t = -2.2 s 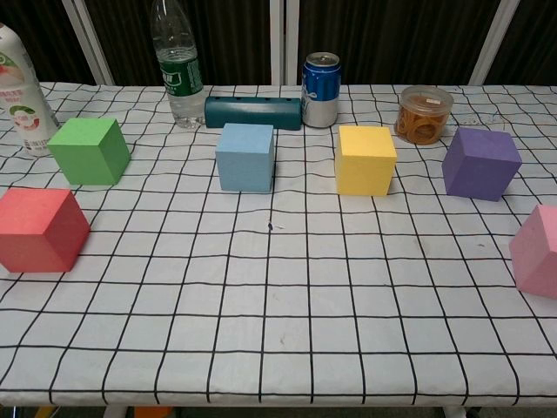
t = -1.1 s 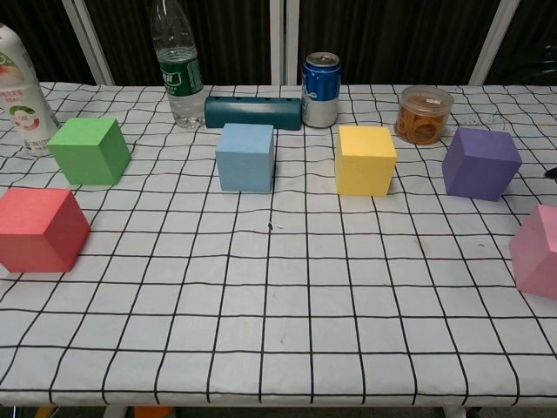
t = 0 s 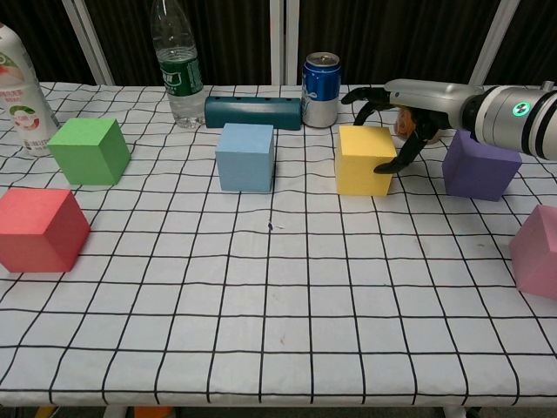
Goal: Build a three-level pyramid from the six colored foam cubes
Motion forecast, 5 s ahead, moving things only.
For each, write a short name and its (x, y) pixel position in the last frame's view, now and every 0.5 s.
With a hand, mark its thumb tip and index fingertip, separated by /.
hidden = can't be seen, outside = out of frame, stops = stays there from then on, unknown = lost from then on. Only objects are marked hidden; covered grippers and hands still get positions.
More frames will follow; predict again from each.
yellow foam cube: (365, 160) (354, 151) (319, 148) (303, 153) (296, 156) (294, 157) (292, 156) (288, 156) stops
right robot hand: (376, 170)/(356, 125) (363, 161)/(337, 116) (326, 158)/(303, 113) (310, 163)/(289, 119) (303, 165)/(284, 122) (301, 166)/(282, 123) (299, 165)/(280, 122) (295, 165)/(276, 121) (295, 167)/(272, 113) (328, 157)/(303, 90) (461, 114)/(442, 48)

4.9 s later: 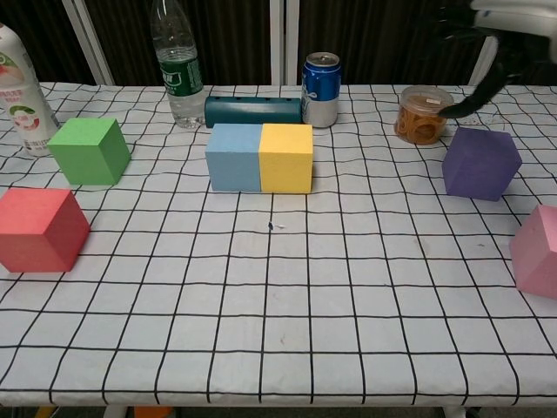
green foam cube: (91, 152) (91, 152) (91, 152) (91, 152) (95, 150) (112, 146) (150, 141) (167, 147) (174, 149) (180, 152) (181, 154)
left robot hand: outside outside (10, 135)/(42, 72) (47, 155)/(81, 94) (74, 162)/(104, 111) (97, 156)/(121, 115) (136, 149)/(161, 108) (153, 155)/(177, 115) (163, 158)/(185, 117) (170, 160)/(191, 120) (171, 163)/(194, 122)
right robot hand: (440, 113)/(420, 48) (531, 115)/(513, 48) outside outside outside outside outside outside outside outside outside

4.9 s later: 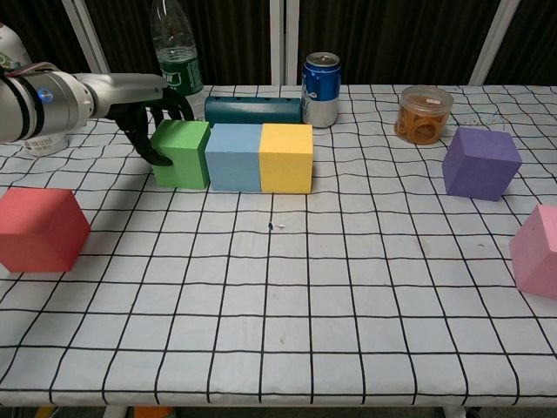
left robot hand: (171, 163)/(193, 122) (173, 166)/(196, 122) (167, 167)/(198, 120) (169, 166)/(197, 122) (173, 167)/(199, 123) (176, 168)/(203, 123) (177, 169)/(205, 122) (169, 171)/(205, 117) (107, 124)/(145, 48) (18, 167)/(53, 98) (0, 226)/(52, 151)

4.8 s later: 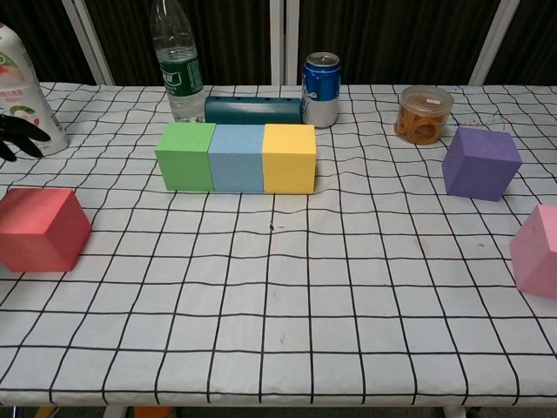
red foam cube: (38, 230) (38, 230) (43, 226) (93, 140) (162, 79) (196, 99) (204, 105) (207, 111) stops
left robot hand: (0, 213)/(49, 138) (0, 245)/(57, 169) (13, 245)/(53, 183) (69, 154)/(98, 96) (143, 86)/(162, 37) (182, 104)/(192, 60) (191, 110)/(200, 67) (195, 117)/(202, 72) (194, 116)/(202, 72) (193, 119)/(202, 74) (191, 122)/(216, 65)

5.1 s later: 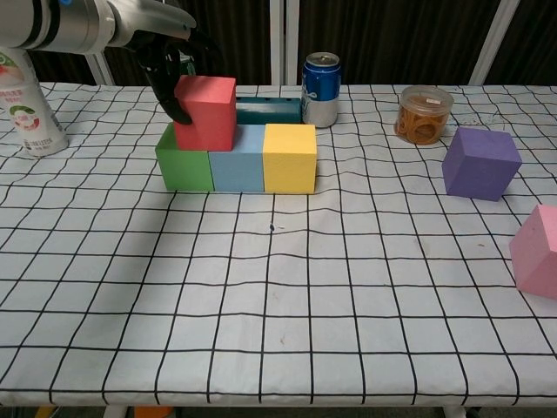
purple foam cube: (480, 164) (480, 164) (480, 164) (478, 163) (455, 141) (378, 76) (322, 91) (284, 102) (273, 105) (266, 107) (263, 112)
left robot hand: (191, 123)/(219, 63) (179, 91)/(200, 30) (86, 52)/(109, 0) outside outside outside outside outside outside outside outside
right robot hand: outside outside outside (514, 169)/(502, 118) (475, 149)/(469, 106) (403, 81)/(390, 35) (344, 96)/(332, 52) (301, 107)/(293, 64) (287, 111)/(284, 68) (280, 112)/(279, 71) (276, 117)/(276, 75)

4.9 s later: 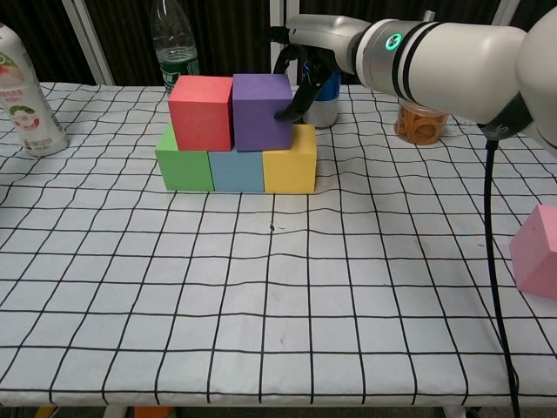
right robot hand: (276, 116)/(276, 75) (276, 119)/(275, 76) (281, 122)/(278, 75) (278, 120)/(278, 74) (277, 119)/(278, 74) (276, 120)/(279, 75) (275, 121)/(277, 77) (274, 123)/(276, 77) (305, 106)/(300, 50) (432, 107)/(411, 43) (554, 187)/(532, 126)

